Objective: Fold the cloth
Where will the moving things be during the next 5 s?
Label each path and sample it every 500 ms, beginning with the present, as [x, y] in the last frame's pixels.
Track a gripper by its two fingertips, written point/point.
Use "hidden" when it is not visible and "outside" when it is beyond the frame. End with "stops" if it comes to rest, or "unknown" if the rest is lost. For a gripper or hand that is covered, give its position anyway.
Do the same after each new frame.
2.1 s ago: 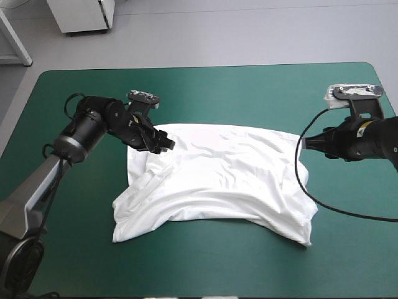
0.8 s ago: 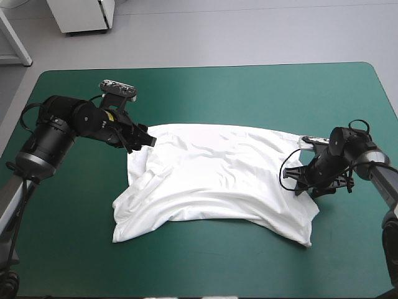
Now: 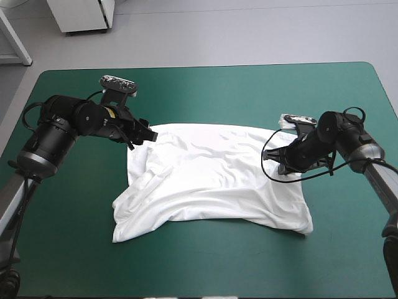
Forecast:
left gripper: [138, 143]/[148, 125] [138, 142]/[148, 123] [138, 143]/[148, 124] [126, 184]/[136, 166] [119, 213]/[129, 195] [120, 230]/[127, 215] [121, 235]/[125, 227] [122, 234]/[124, 230] [122, 234]/[124, 230] [122, 233]/[125, 230] [125, 217]/[127, 214]
right gripper: [279, 172]/[282, 174] [260, 185]/[263, 186] [252, 180]/[269, 183] [282, 172]/[292, 185] [298, 184]/[304, 200] [302, 185]/[308, 204] [304, 188]/[310, 208] [299, 204]/[309, 214] [292, 225]/[309, 225] [293, 230]/[305, 232] [291, 213]/[294, 215]

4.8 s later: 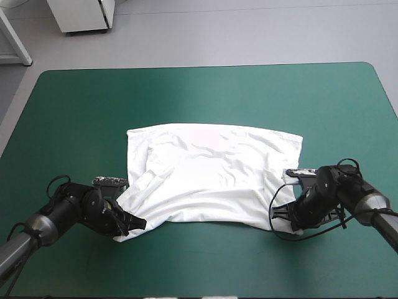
white cloth: [211, 177] [212, 164] [214, 149] [215, 139] stops
left gripper: [123, 232]/[125, 229] [129, 186]/[131, 182] [132, 147]/[135, 144] [136, 125]/[139, 122] [140, 131]/[142, 128] [136, 124]/[146, 114] [143, 118]/[157, 103] [199, 138]/[208, 128] [205, 145]/[212, 138] [210, 152]/[214, 148] [211, 154]/[215, 151]
right gripper: [293, 229]/[296, 231] [288, 180]/[291, 183] [288, 145]/[291, 148] [285, 124]/[288, 126] [278, 126]/[281, 128] [278, 115]/[290, 118] [284, 110]/[299, 113] [287, 108]/[302, 112] [293, 107]/[309, 113] [299, 107]/[315, 113] [295, 126]/[308, 138]

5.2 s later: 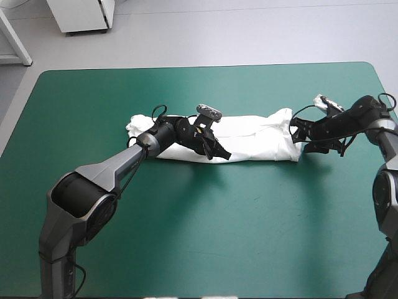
white cloth: [215, 138] [213, 138] [211, 136] [206, 133] [199, 130] [195, 129] [187, 130] [175, 133] [172, 135] stops
left gripper: [211, 154]/[215, 151] [211, 154]/[215, 151] [211, 154]/[215, 151] [211, 154]/[215, 151] [211, 150]/[214, 147] [182, 152]/[184, 149] [134, 176]/[135, 171] [114, 206]/[113, 200] stops
right gripper: [293, 136]/[304, 151] [281, 139]/[288, 148] [278, 132]/[281, 135] [262, 118]/[264, 121] [242, 111]/[244, 114] [232, 108]/[235, 111] [212, 110]/[215, 113] [172, 122]/[175, 125] [151, 132]/[153, 135] [140, 138]/[143, 141] [152, 127]/[159, 130]

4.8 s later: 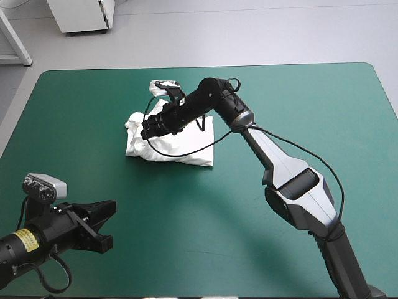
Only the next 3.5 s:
white cloth: [170, 136] [170, 136] [170, 136] [170, 136] [175, 138] [227, 132] [301, 125] [352, 129]
right gripper: [142, 133]/[149, 138] [172, 116]/[179, 117] [209, 134]/[227, 135] [202, 143]/[218, 145] [207, 149]/[215, 151] [262, 139]/[265, 140] [339, 132]/[342, 134] outside

